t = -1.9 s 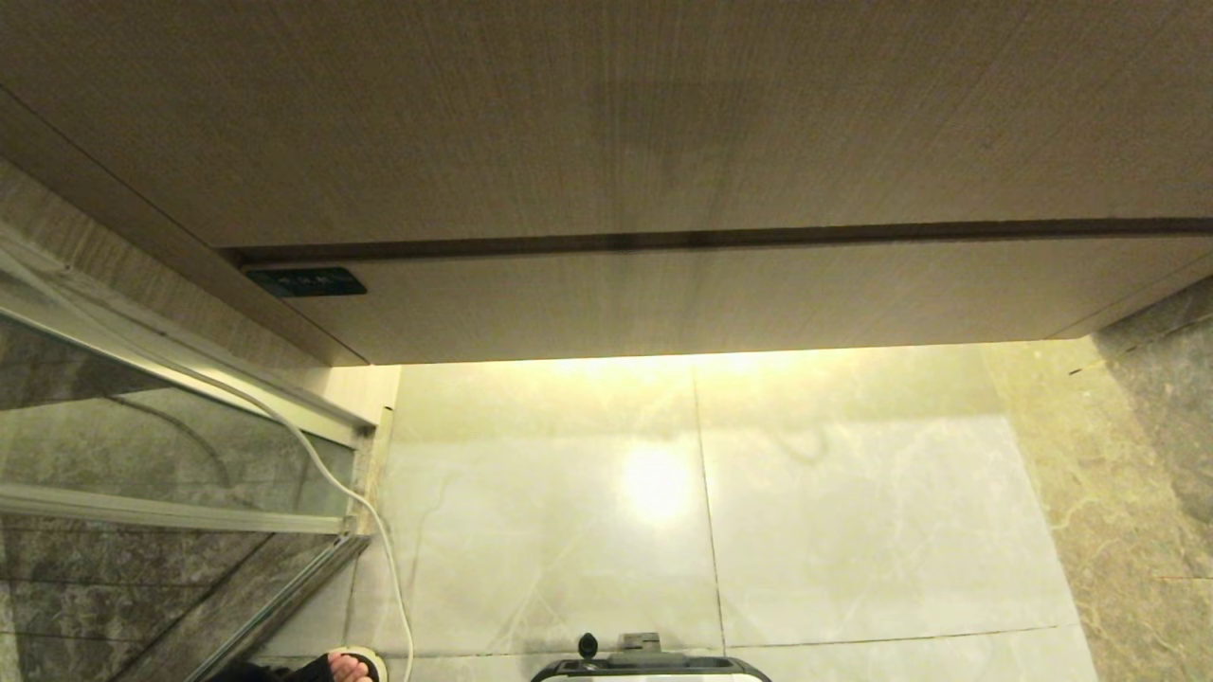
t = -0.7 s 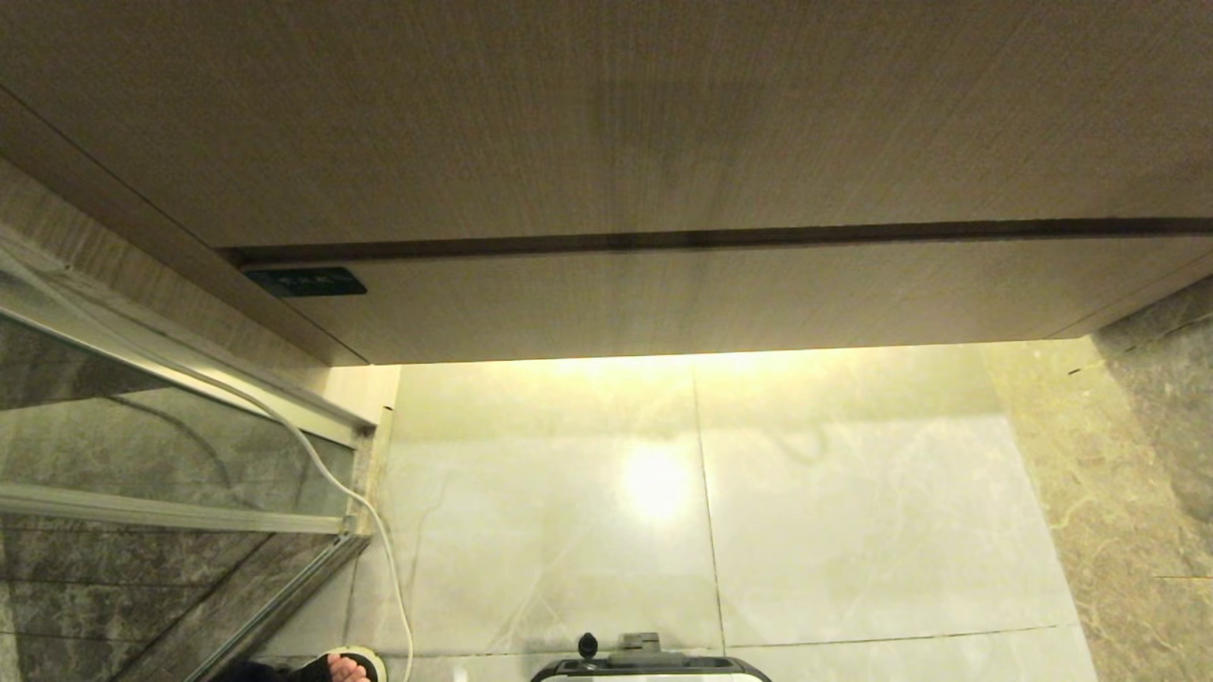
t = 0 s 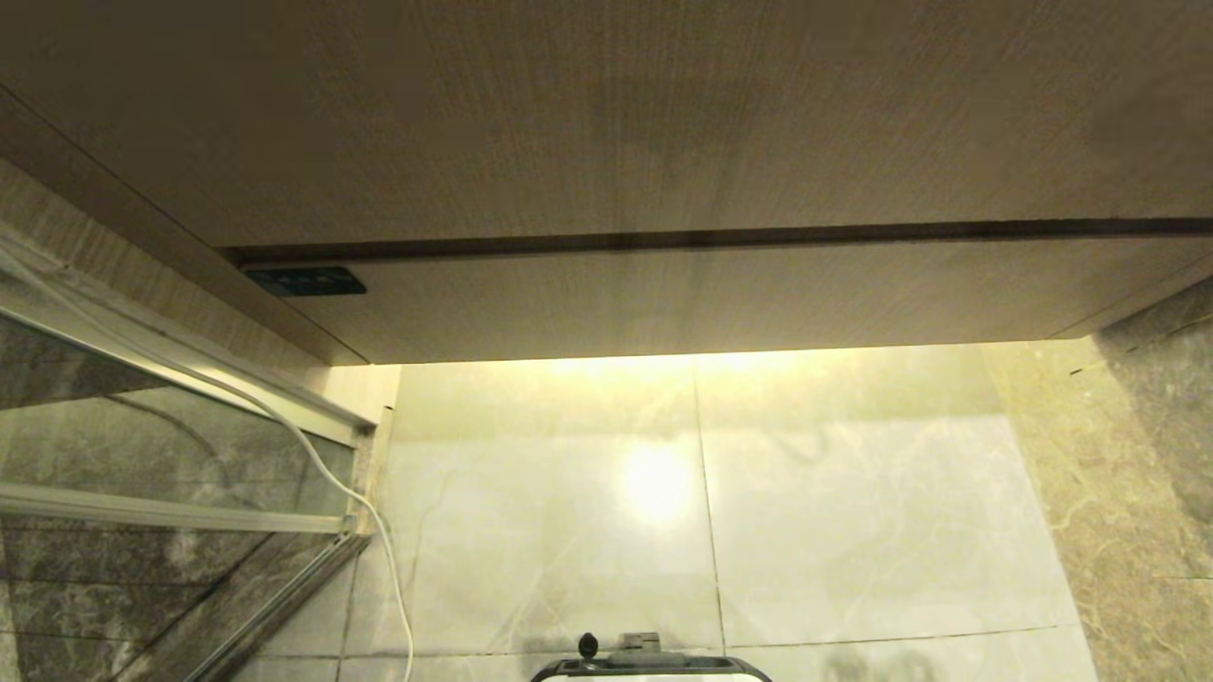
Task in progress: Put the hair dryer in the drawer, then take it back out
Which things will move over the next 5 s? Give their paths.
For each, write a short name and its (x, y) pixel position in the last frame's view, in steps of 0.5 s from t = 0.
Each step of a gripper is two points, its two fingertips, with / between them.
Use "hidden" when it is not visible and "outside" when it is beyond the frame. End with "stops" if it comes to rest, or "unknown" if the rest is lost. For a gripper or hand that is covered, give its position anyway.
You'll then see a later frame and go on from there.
robot's right gripper: outside outside (992, 513)/(1045, 387) (869, 497)/(870, 355) (825, 367)/(857, 260) (823, 379)/(857, 271) (841, 357)/(896, 252) (841, 349)/(898, 245) (821, 326)/(879, 228) (803, 320)/(854, 230) (846, 379)/(883, 296)

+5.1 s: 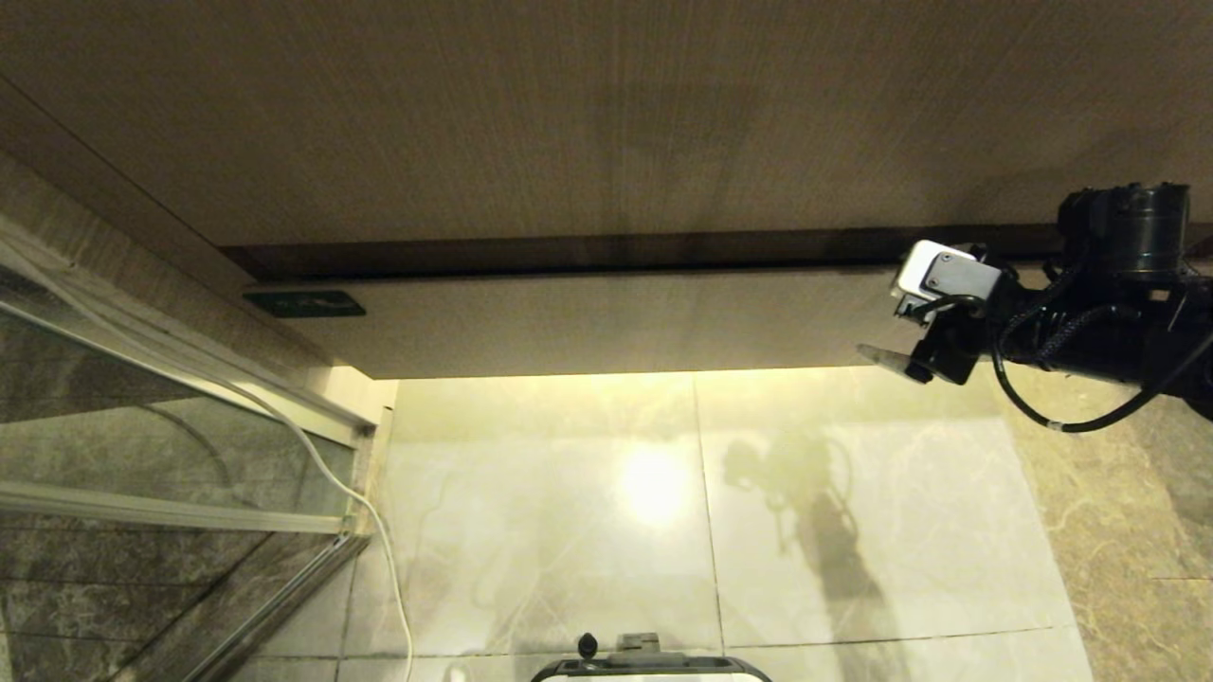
wide wooden drawer: (709, 314) (712, 371) (714, 379) (721, 408) (732, 453) (741, 466) (745, 480) (741, 495) (735, 510) (727, 513) (722, 515)
white hair dryer: hidden hidden hidden hidden hidden hidden hidden (929, 4) (978, 27) (919, 103) (871, 172)
robot's right gripper: (865, 399)/(901, 316) (923, 477)/(954, 389) (1008, 538)/(1045, 435) (1097, 578)/(1160, 458) outside outside outside outside stops

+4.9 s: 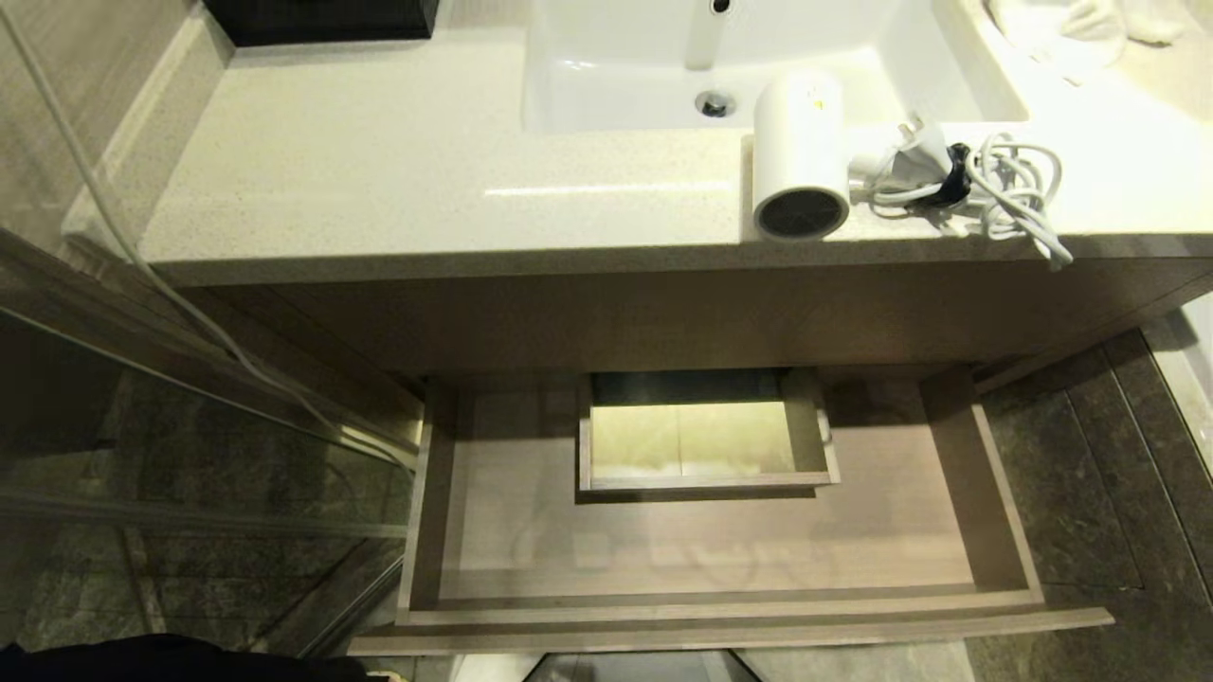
wide wooden drawer: (722, 515) (721, 517) (724, 548) (725, 580) (728, 593) stops
white hair dryer: (876, 167) (862, 190) (883, 248) (906, 325) (918, 359) (923, 373) stops
robot's right gripper: outside outside outside outside outside (1209, 460)/(1174, 353) (1147, 422)/(1114, 288) (1131, 429)/(1085, 283) (1149, 478)/(1083, 333) (1160, 497)/(1094, 350) (1168, 516)/(1105, 362)

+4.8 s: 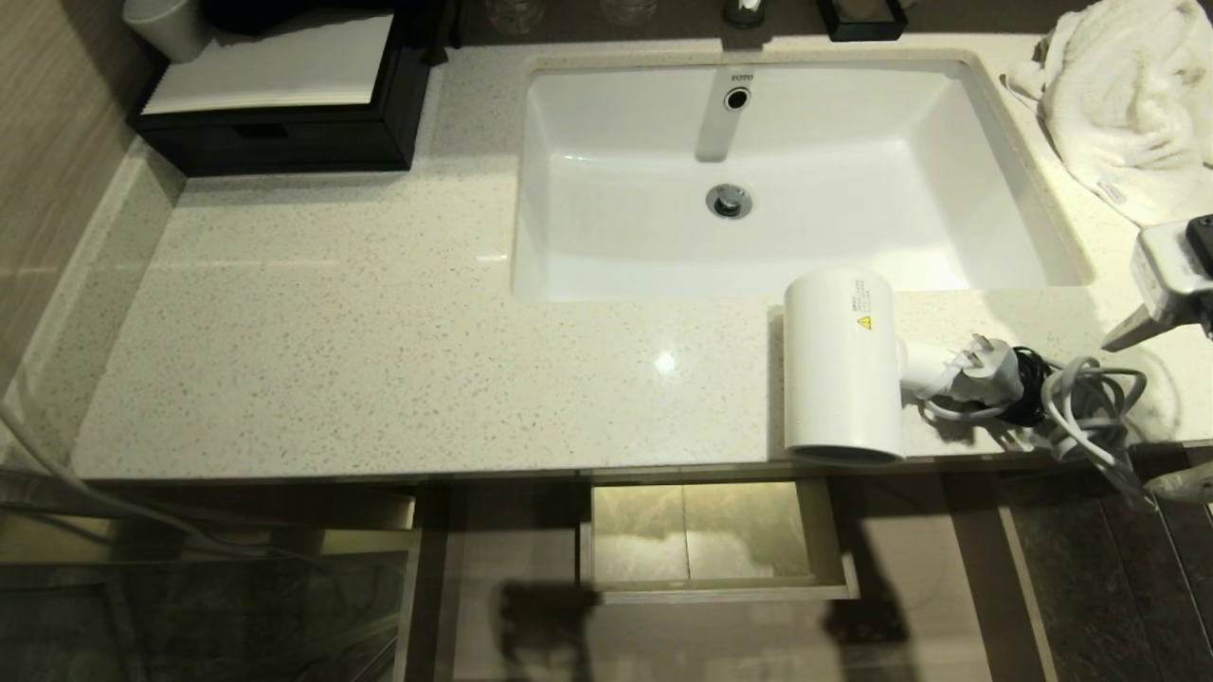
wide wooden drawer: (730, 599) (730, 599) (730, 599) (730, 599) (730, 599) (730, 599) (730, 599) (730, 593) (727, 567) (722, 529) (715, 483)
white hair dryer: (923, 373) (923, 373) (923, 373) (925, 373) (919, 360) (932, 356) (955, 332) (1017, 311) (1098, 326) (1161, 373) (1178, 433)
robot's right gripper: (1155, 502)/(1099, 354) (1151, 516)/(1084, 358) (1055, 463)/(1006, 324) (984, 433)/(950, 313) (960, 415)/(935, 331) (968, 405)/(951, 347) (1007, 389)/(1000, 329) (1086, 378)/(1089, 309) outside outside outside

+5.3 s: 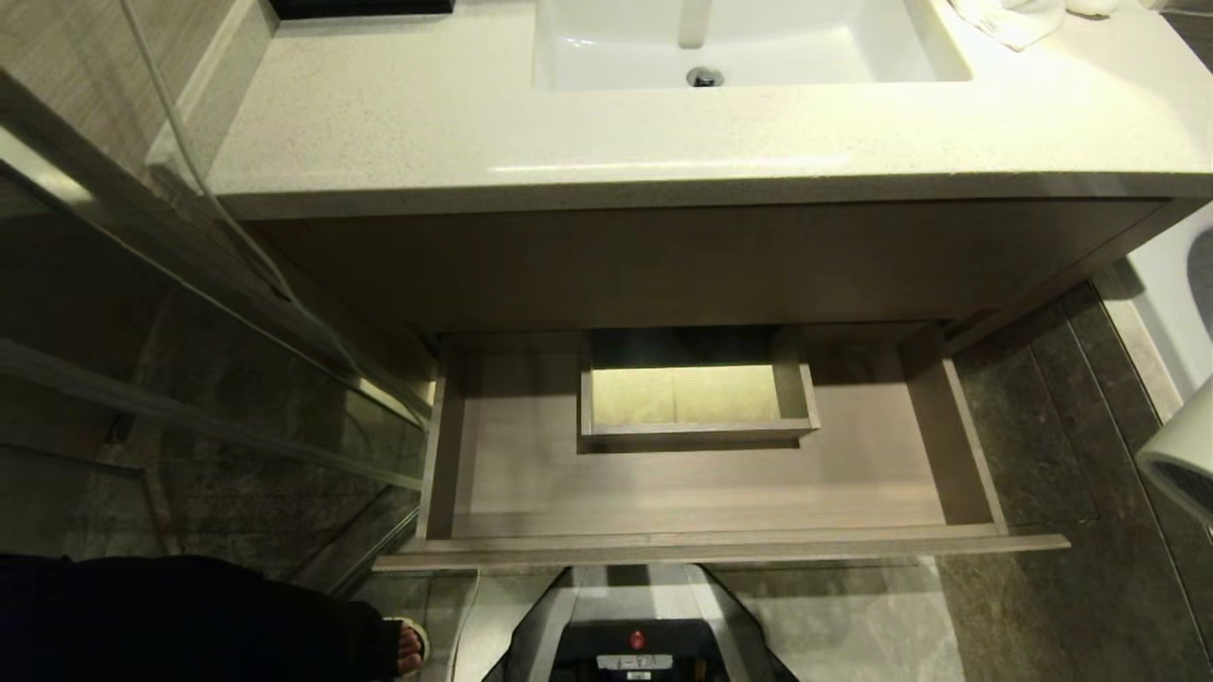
wide wooden drawer: (709, 451) (711, 438) (715, 427) (723, 419) (732, 428) (739, 462) (739, 476) stops
white hair dryer: (1186, 453) (1186, 453) (1184, 452) (1176, 429) (1153, 370) (1122, 316) (1104, 419) (1052, 428) (1022, 417) (1000, 406) (977, 396)
robot's right gripper: outside outside outside outside outside outside outside (1134, 490)/(1181, 467) (1039, 429)/(1078, 413) (1013, 414)/(1048, 399) (1012, 411)/(1069, 386)

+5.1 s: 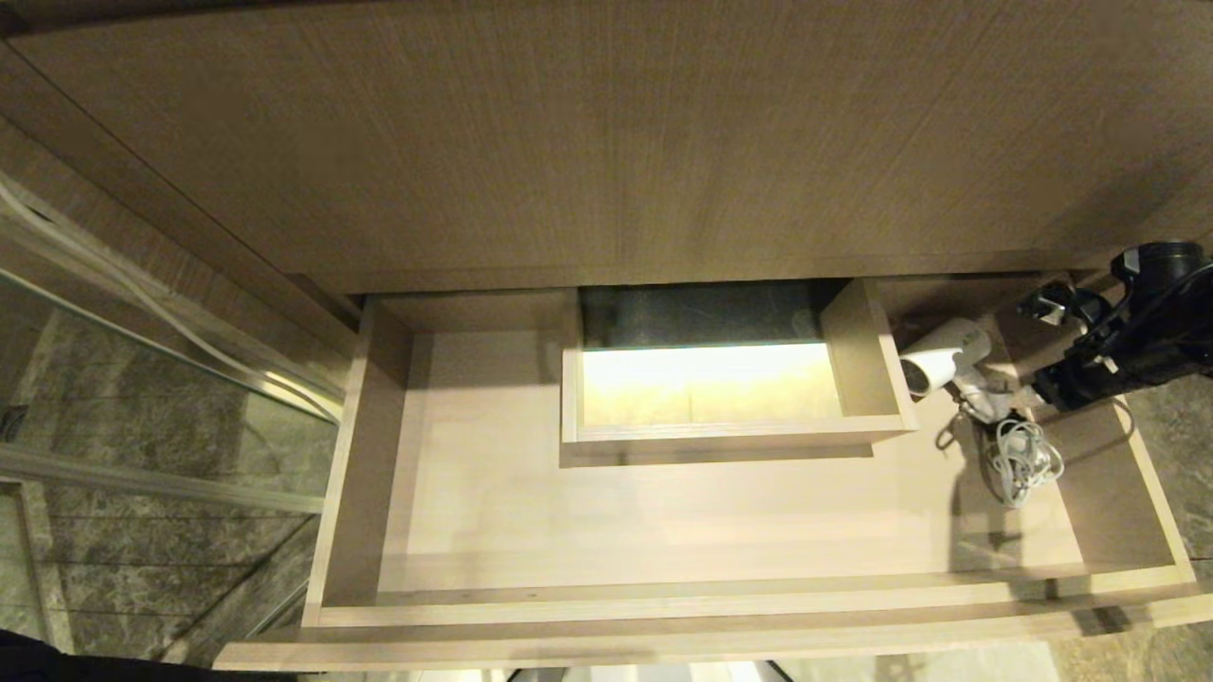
wide wooden drawer: (739, 477) (739, 477) (739, 477) (739, 477) (739, 477) (729, 429) (715, 363) (717, 318) stops
white hair dryer: (974, 394) (974, 394) (974, 394) (974, 394) (973, 393) (965, 356) (955, 307) hidden hidden hidden hidden
robot's right gripper: (1013, 408)/(1072, 383) (1098, 389)/(1134, 370) outside outside (1186, 652)/(1188, 651) (1130, 580)/(1132, 579) (1079, 400)/(1081, 399) (1095, 408)/(1098, 407) (1170, 486)/(1172, 485) (1139, 481)/(1138, 477) (1060, 387)/(1060, 384)

